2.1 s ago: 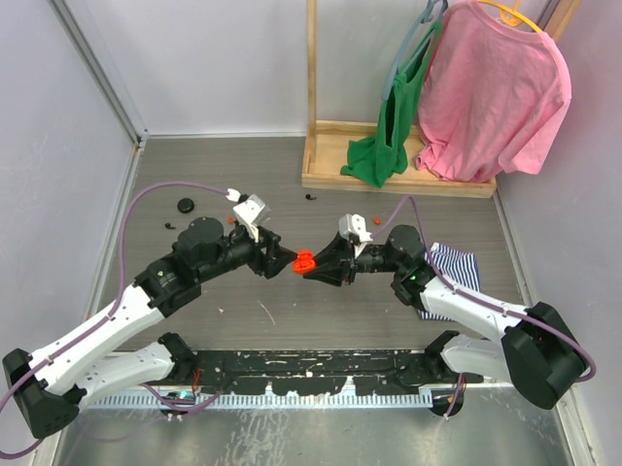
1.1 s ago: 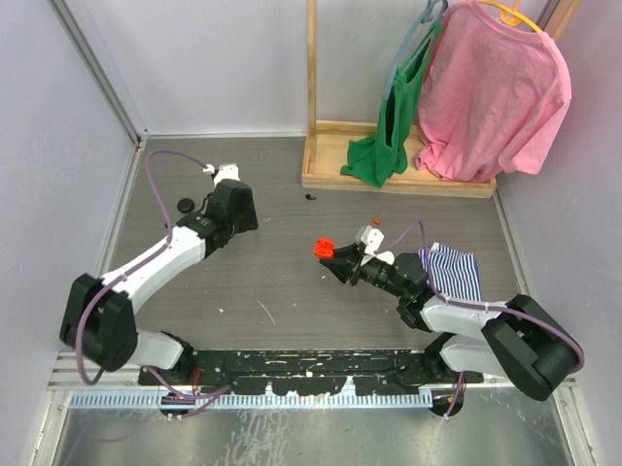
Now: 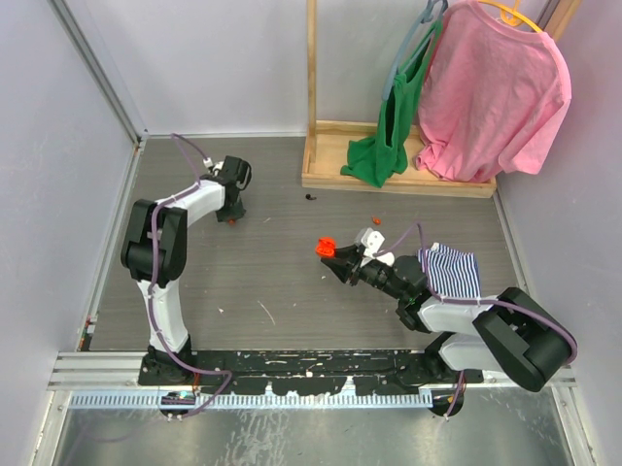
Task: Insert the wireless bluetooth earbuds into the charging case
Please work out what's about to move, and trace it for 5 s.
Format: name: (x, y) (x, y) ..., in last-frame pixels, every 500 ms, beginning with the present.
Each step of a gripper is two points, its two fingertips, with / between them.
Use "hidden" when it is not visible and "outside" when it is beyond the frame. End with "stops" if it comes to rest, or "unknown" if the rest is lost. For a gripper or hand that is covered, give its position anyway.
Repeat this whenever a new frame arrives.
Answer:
orange earbud: (231, 221) (243, 228) hidden hidden hidden hidden (273, 264) (272, 266) (269, 266) (279, 261) (280, 262)
robot's left gripper: (226, 220)/(233, 218) (240, 226)/(245, 226) (271, 253)/(275, 254) (270, 262)/(280, 267) (258, 263)/(269, 268) (253, 257)/(264, 260) (263, 261)/(273, 259) (262, 265)/(269, 263) (260, 265)/(263, 263) (272, 260)/(276, 258) (271, 260)/(277, 257)

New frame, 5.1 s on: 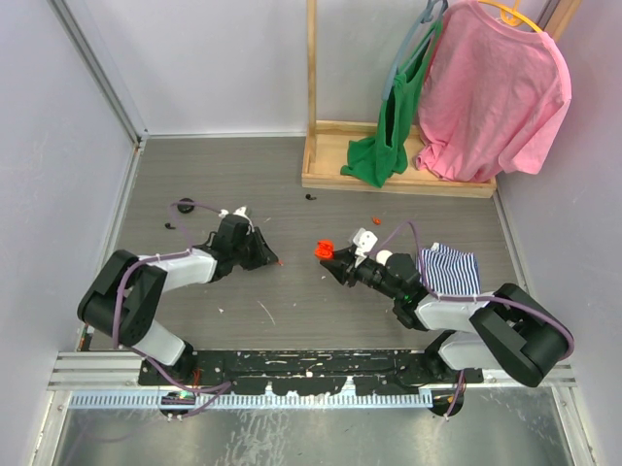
orange earbud: (280, 262) (275, 264) (269, 262) (268, 263) stops
robot's left gripper: (270, 260)/(275, 258) (266, 265)/(269, 264) (259, 271)/(264, 268) (257, 256)/(270, 252) (265, 256)/(276, 255) (276, 263)/(285, 263) (270, 261)/(282, 262) (262, 256)/(275, 260) (263, 260)/(273, 264) (264, 262)/(272, 266) (266, 264)/(271, 266)

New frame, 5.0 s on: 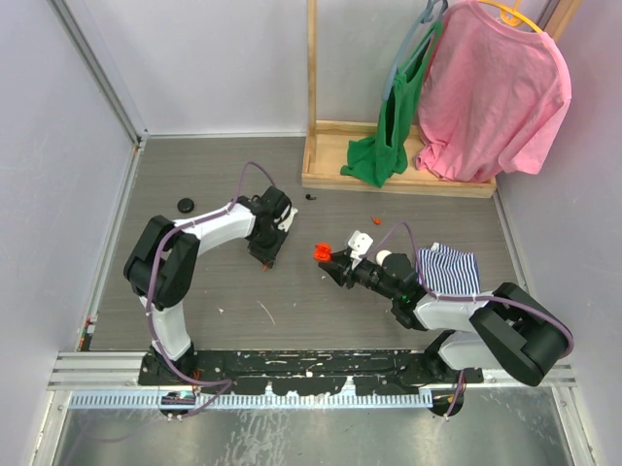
robot's left gripper: (267, 264)/(271, 266) (267, 260)/(272, 262) (276, 247)/(281, 248) (299, 245)/(304, 245) (309, 240)/(314, 241) (314, 243)/(319, 243) (316, 245)/(321, 246) (317, 245)/(322, 246) (317, 247)/(322, 247) (313, 248)/(324, 249) (288, 242)/(321, 249)

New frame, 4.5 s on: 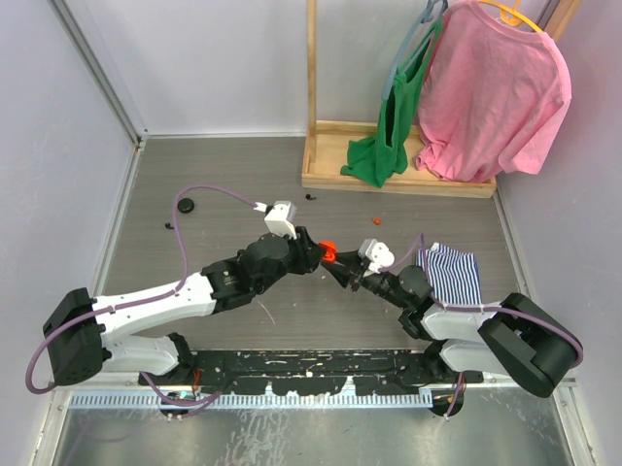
orange charging case: (327, 251) (326, 248) (325, 244) (319, 245) (316, 245) (311, 246) (306, 249) (301, 251) (298, 251) (298, 255) (295, 258)
robot's left gripper: (314, 248)/(324, 248) (290, 242)/(323, 249) (255, 250)/(286, 257) (255, 238)/(281, 244) (280, 236)/(295, 255) (289, 240)/(295, 263) (295, 249)/(298, 265) (295, 249)/(297, 265) (294, 251)/(296, 265) (295, 256)/(295, 260) (291, 257)/(292, 262)
robot's right gripper: (322, 261)/(327, 253) (322, 260)/(327, 253) (322, 254)/(327, 247) (316, 256)/(319, 248) (314, 255)/(316, 247) (308, 257)/(309, 249) (303, 259)/(304, 250) (299, 266)/(299, 257) (296, 266)/(295, 257) (295, 265)/(295, 256) (297, 272)/(296, 257)

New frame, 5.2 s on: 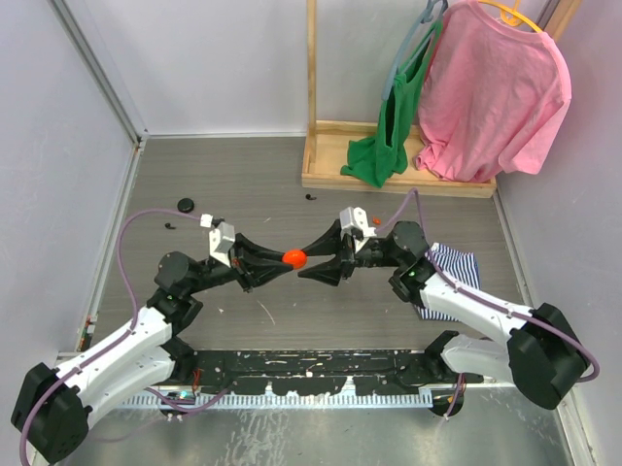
orange charging case: (294, 259) (294, 260) (293, 259) (291, 259) (291, 258) (290, 262) (288, 260) (285, 256) (283, 252) (280, 247) (276, 244)
robot's left gripper: (290, 258)/(291, 262) (291, 262)/(292, 267) (290, 259)/(293, 272) (290, 257)/(293, 269) (291, 259)/(292, 266) (290, 263)/(291, 270) (290, 266)/(292, 273) (290, 265)/(292, 272) (291, 268)/(293, 276) (282, 255)/(286, 261) (274, 249)/(279, 254)
robot's right gripper: (298, 273)/(297, 253) (298, 269)/(298, 260) (296, 266)/(296, 257) (295, 266)/(294, 256) (294, 266)/(293, 257) (293, 271)/(293, 252) (293, 268)/(294, 249) (293, 264)/(295, 244) (292, 255)/(298, 234) (308, 226)/(332, 206) (360, 218)/(386, 216)

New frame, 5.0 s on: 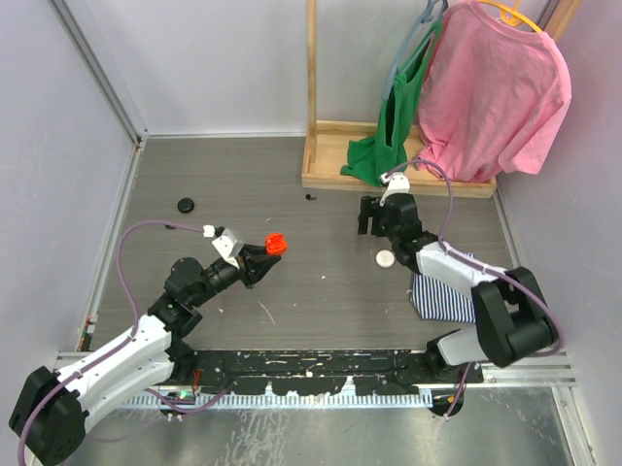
robot's right gripper: (360, 218)/(386, 216) (368, 214)/(383, 214) (367, 218)/(377, 218) (356, 223)/(361, 223) (344, 240)/(351, 238) (366, 222)/(377, 222) (362, 226)/(369, 227) (355, 227)/(360, 227) (357, 239)/(363, 239) (362, 230)/(370, 229) (362, 230)/(367, 229)

